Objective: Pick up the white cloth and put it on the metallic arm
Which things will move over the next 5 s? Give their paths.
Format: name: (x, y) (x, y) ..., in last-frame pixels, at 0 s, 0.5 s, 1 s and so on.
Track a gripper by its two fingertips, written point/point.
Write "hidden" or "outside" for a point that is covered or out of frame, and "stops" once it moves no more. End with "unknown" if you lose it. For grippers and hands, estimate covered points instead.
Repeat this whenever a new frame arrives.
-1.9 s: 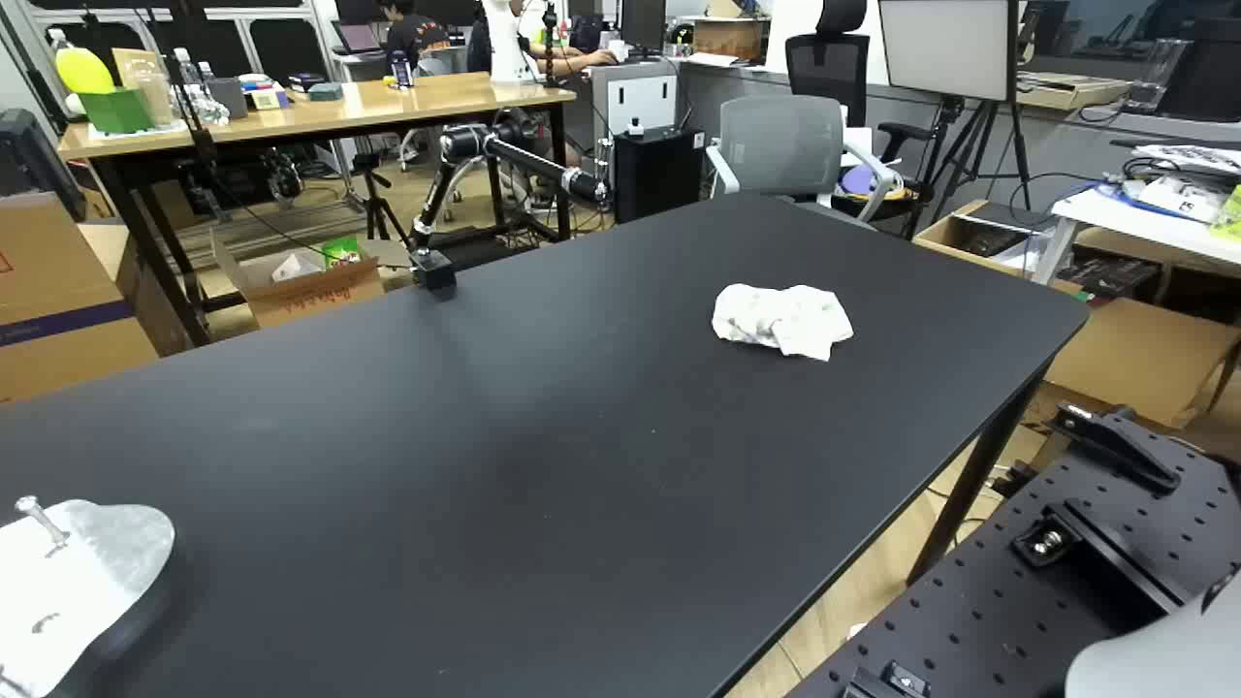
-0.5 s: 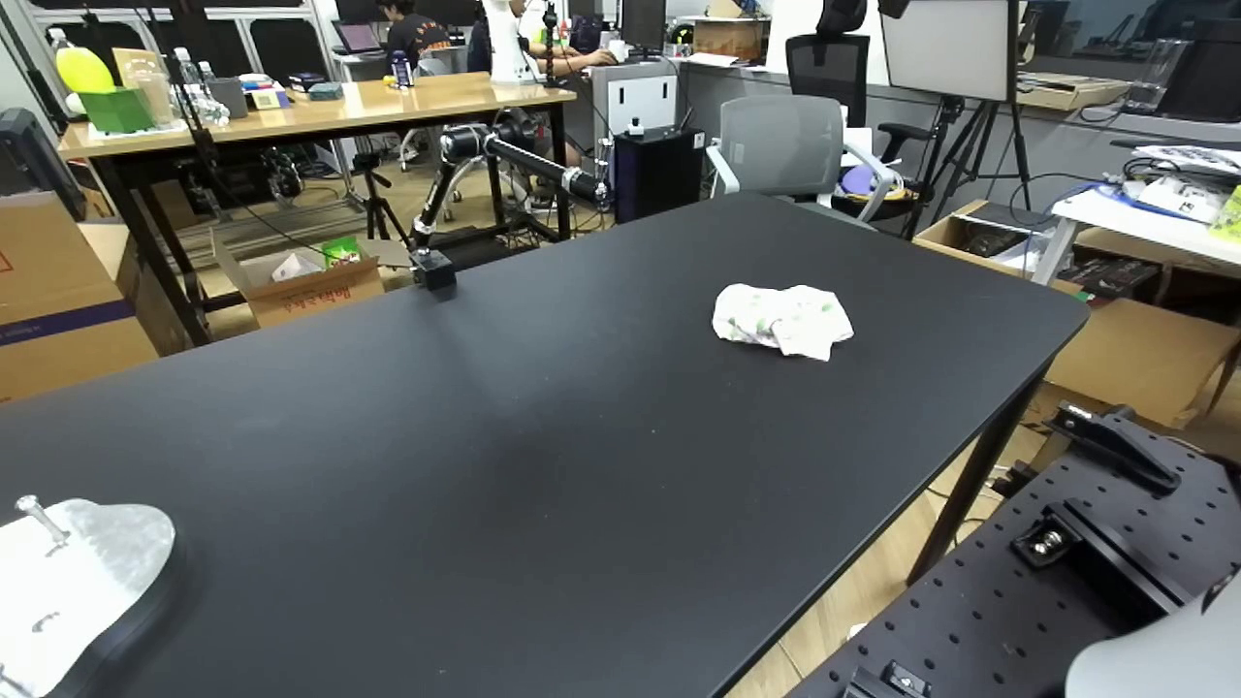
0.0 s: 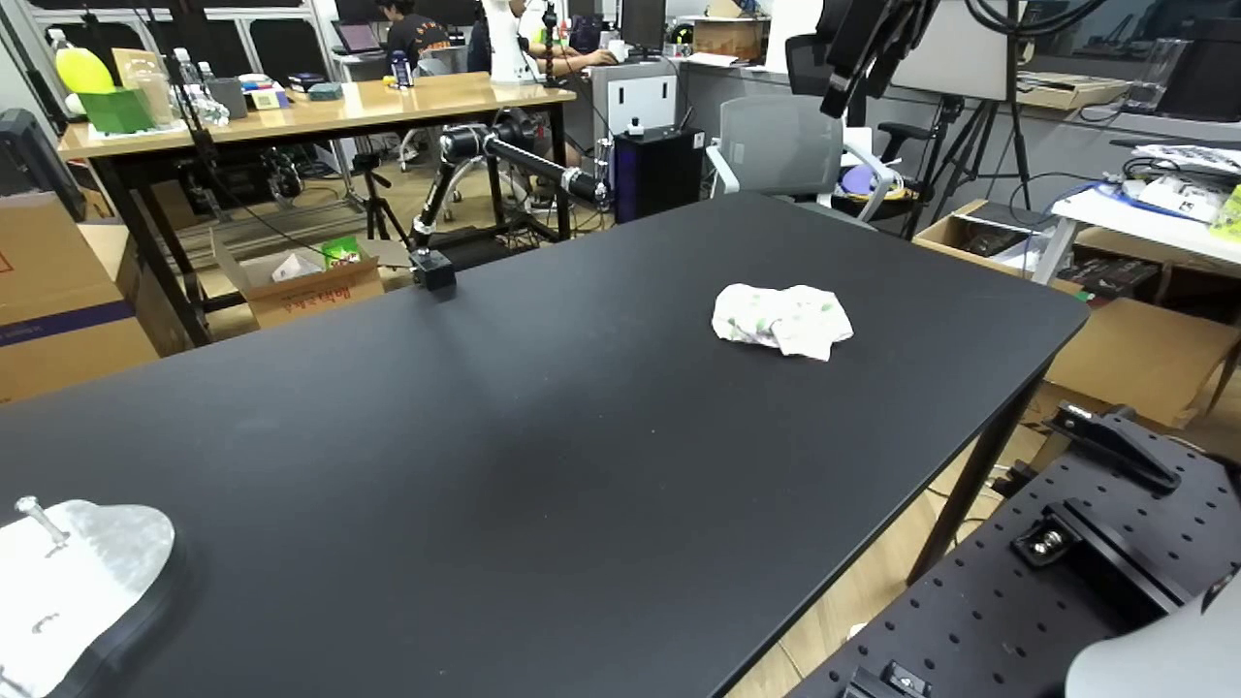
white patterned cloth: (781, 320) (781, 320) (781, 320) (781, 320) (781, 320) (781, 320) (782, 320) (781, 321) (774, 311) (743, 255) (663, 158)
gripper: (869, 93)/(833, 113) (841, 131)/(809, 151) (832, 150)/(793, 169) (813, 201)/(770, 218) (783, 233)/(741, 250) (804, 257)/(763, 276) (807, 287)/(775, 303) (790, 300)/(779, 306) (775, 288)/(773, 289) (740, 209)/(737, 210) (661, 106)/(659, 106)

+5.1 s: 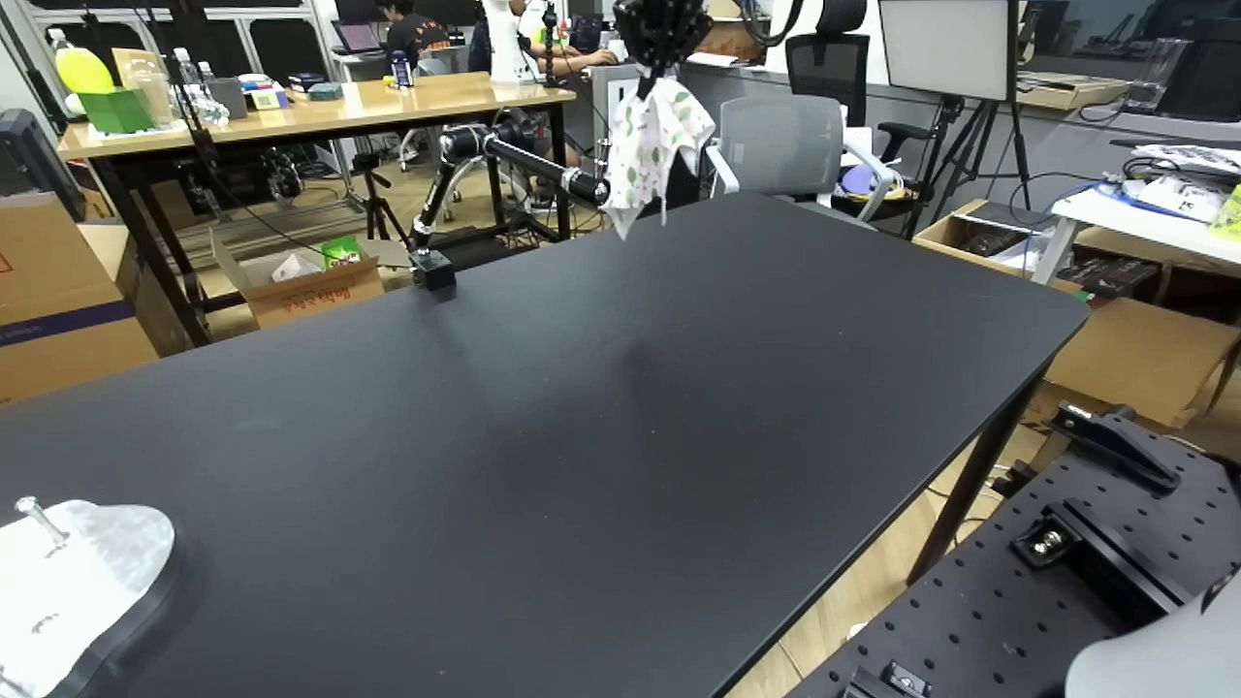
white patterned cloth: (652, 145) (564, 154) (556, 138) (553, 120) (559, 98) (590, 71) (621, 93) (636, 119) (632, 144) (628, 162) (624, 177)
gripper: (648, 98)/(645, 98) (552, 100)/(549, 100) (546, 112)/(543, 112) (529, 90)/(525, 90) (529, 30)/(525, 30) (579, 11)/(575, 12) (626, 50)/(622, 50) (626, 62)/(622, 62) (618, 109)/(614, 109) (605, 118)/(601, 118) (590, 130)/(586, 130)

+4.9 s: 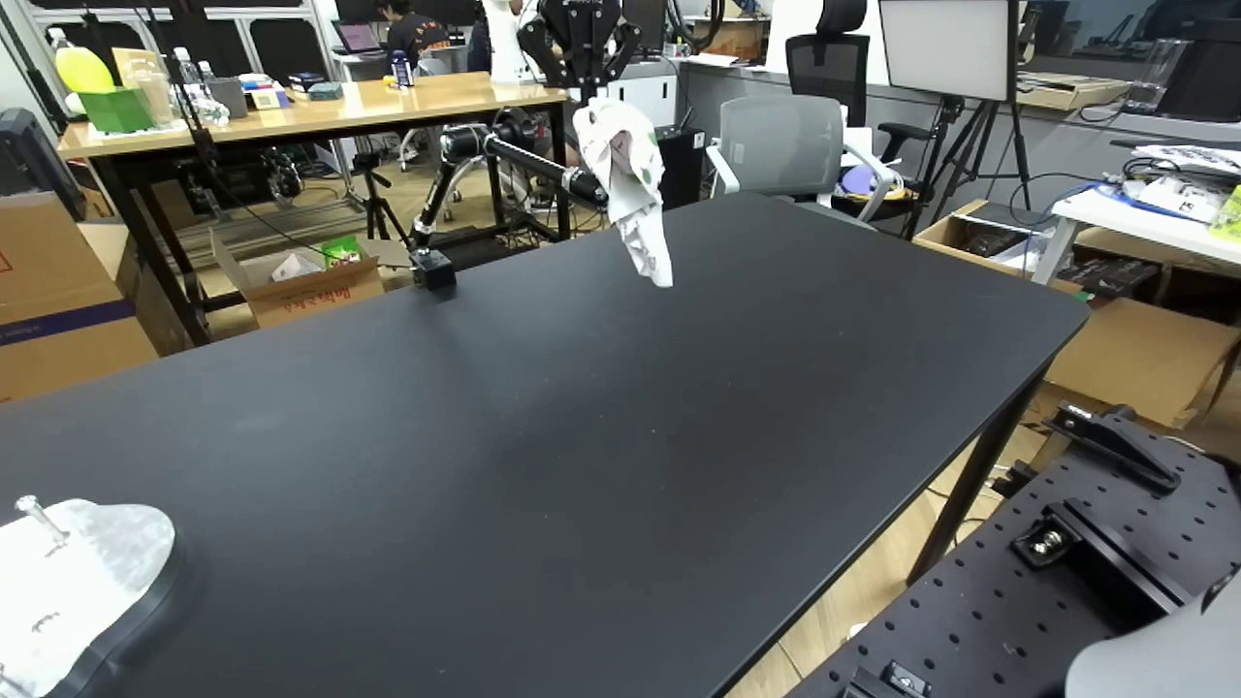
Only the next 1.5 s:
gripper: (591, 128)/(587, 128) (595, 122)/(563, 124) (585, 73)/(515, 77) (573, 23)/(495, 26)

